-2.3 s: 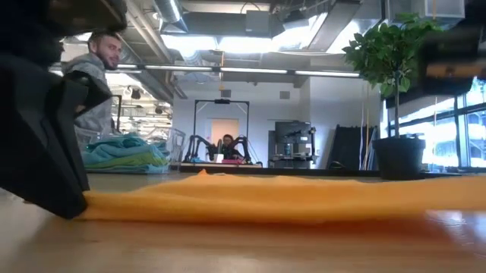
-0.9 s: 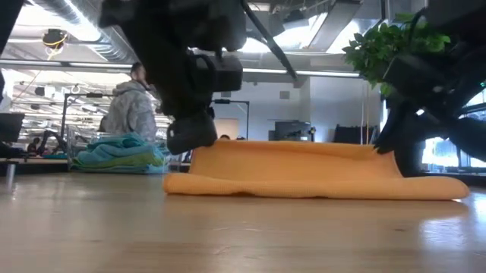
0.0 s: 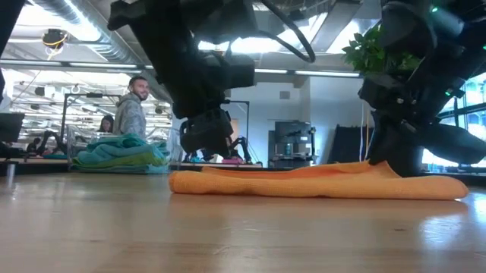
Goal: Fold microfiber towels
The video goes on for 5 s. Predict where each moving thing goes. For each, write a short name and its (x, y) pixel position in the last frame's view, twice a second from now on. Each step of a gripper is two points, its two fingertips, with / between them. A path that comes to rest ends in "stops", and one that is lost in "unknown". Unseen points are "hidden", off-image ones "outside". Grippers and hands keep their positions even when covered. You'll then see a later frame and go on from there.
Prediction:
orange microfiber towel: (317, 183) (317, 184) (317, 184) (317, 184) (318, 185) (318, 186) (311, 187) (305, 189) (305, 189) (297, 189) (256, 191)
robot's left gripper: (223, 145)/(226, 155) (237, 150)/(242, 158) (225, 155)/(231, 163) (232, 153)/(240, 159) (236, 171)/(245, 177) (232, 186)/(240, 195) (228, 189)/(239, 195) (246, 166)/(257, 172) (240, 172)/(246, 180) (232, 186)/(241, 192) (206, 193)/(221, 193)
robot's right gripper: (372, 159)/(370, 157) (367, 161)/(357, 150) (358, 143)/(352, 126) (394, 161)/(374, 148) (377, 173)/(362, 167) (367, 171)/(357, 163) (369, 129)/(360, 129) (432, 125)/(409, 131) (409, 142)/(391, 145) (381, 179)/(370, 175) (338, 180)/(332, 176)

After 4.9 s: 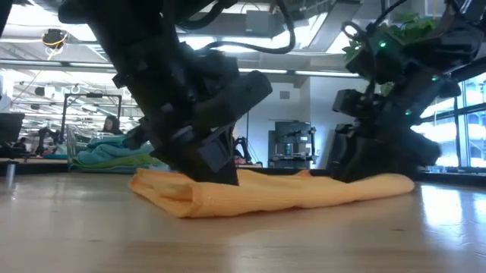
orange microfiber towel: (262, 192) (230, 189) (184, 193) (201, 198) (205, 199) (205, 199) (222, 203) (225, 203) (229, 204) stops
robot's left gripper: (216, 193)/(231, 193) (185, 193)/(201, 195) (142, 209)/(160, 209) (194, 185)/(212, 181) (153, 151)/(166, 146) (134, 161)/(140, 162) (144, 204)/(152, 205) (152, 204)/(160, 205) (161, 201)/(169, 200) (165, 200)/(174, 199) (178, 189)/(188, 188)
robot's right gripper: (341, 182)/(335, 178) (323, 128)/(317, 126) (362, 77)/(348, 82) (425, 119)/(392, 120) (435, 91)/(387, 97) (455, 99)/(385, 102) outside/(377, 107) (441, 215)/(354, 173) (430, 215)/(359, 181) (418, 191)/(349, 159) (412, 236)/(339, 195)

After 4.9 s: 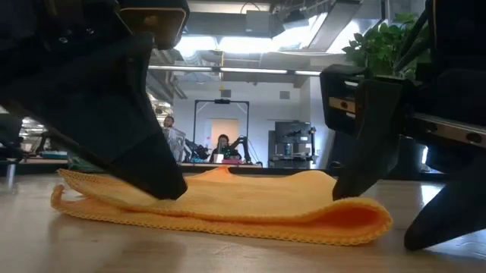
orange microfiber towel: (229, 204) (229, 204) (229, 204) (229, 204) (230, 205) (233, 208) (236, 210) (238, 209) (271, 217) (292, 217) (292, 205)
robot's left gripper: (170, 196)/(179, 195) (189, 184)/(200, 182) (190, 184)/(201, 182) (201, 183)/(213, 181) (203, 181)/(215, 179) (206, 179)/(217, 178) (239, 148)/(250, 148) (258, 141)/(272, 138) (276, 78)/(296, 60) (252, 48)/(269, 32) (254, 51)/(266, 33)
robot's right gripper: (422, 237)/(346, 195) (404, 233)/(335, 194) (399, 235)/(333, 201) (399, 237)/(332, 204) (392, 232)/(353, 212) (385, 229)/(376, 225) (443, 238)/(428, 230) (419, 219)/(410, 214) outside outside outside

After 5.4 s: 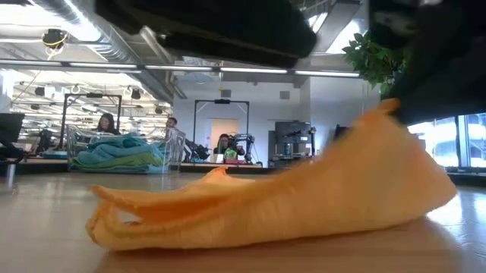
orange microfiber towel: (292, 196) (295, 184) (305, 185) (307, 184) (311, 183) (315, 183) (317, 185) (319, 186) (320, 187) (322, 187) (325, 189)
robot's left gripper: (296, 56)/(310, 45) (297, 122)/(302, 123) (284, 158)/(292, 147) (257, 157)/(262, 138) (253, 165)/(278, 124) (274, 157)/(305, 108) (284, 167)/(318, 120) (280, 221)/(316, 187) (289, 209)/(325, 180) (288, 192)/(318, 171) (323, 216)/(367, 218)
robot's right gripper: (391, 110)/(386, 108) (341, 107)/(340, 105) (352, 125)/(350, 124) (357, 125)/(356, 124) (365, 121)/(364, 120) (360, 119)/(359, 119) (360, 119)/(359, 119) (359, 123)/(357, 122) (359, 124)/(357, 122) (357, 124)/(356, 123) (352, 127)/(350, 125)

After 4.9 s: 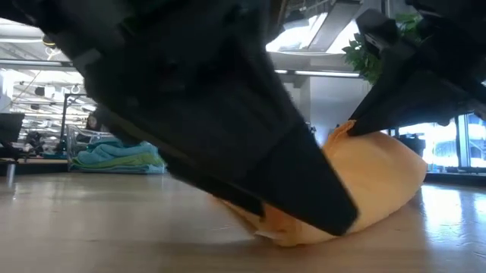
orange microfiber towel: (323, 188) (329, 192) (328, 178) (319, 152) (309, 150) (297, 165) (289, 175) (287, 178) (285, 180) (289, 181) (292, 182)
robot's left gripper: (305, 226)/(342, 226) (311, 210)/(333, 213) (349, 199)/(350, 199) (328, 48)/(328, 48) (236, 122)/(236, 123) (208, 161)/(208, 161) (204, 169)/(204, 169) (199, 163)/(203, 170) (177, 150)/(182, 159) (243, 108)/(252, 116) (226, 177)/(233, 186)
robot's right gripper: (352, 126)/(351, 124) (354, 129)/(352, 127) (357, 124)/(356, 122) (386, 64)/(385, 63) (348, 93)/(348, 93) (317, 121)/(316, 121) (307, 143)/(306, 142) (303, 157)/(301, 153) (304, 151)/(300, 142) (339, 145)/(328, 143) (359, 182)/(347, 176)

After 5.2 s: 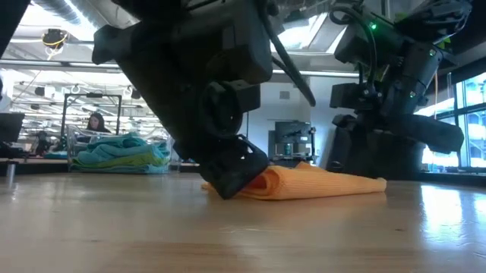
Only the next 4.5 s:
orange microfiber towel: (294, 183) (296, 184) (296, 184) (296, 184) (295, 185) (294, 185) (280, 184) (254, 179) (166, 142) (190, 114)
robot's left gripper: (224, 180)/(231, 188) (243, 153)/(251, 161) (267, 104)/(276, 109) (369, 132)/(382, 138) (357, 138)/(379, 148) (324, 187)/(344, 197) (297, 193)/(313, 207) (264, 213)/(265, 214) (184, 127)/(184, 127) (195, 86)/(195, 86)
robot's right gripper: (360, 183)/(347, 176) (366, 125)/(346, 123) (376, 172)/(353, 158) (437, 146)/(411, 134) (460, 130)/(430, 120) (461, 132)/(431, 123) (462, 137)/(434, 127) (464, 138)/(435, 128) (465, 141)/(437, 131) (466, 143)/(438, 132)

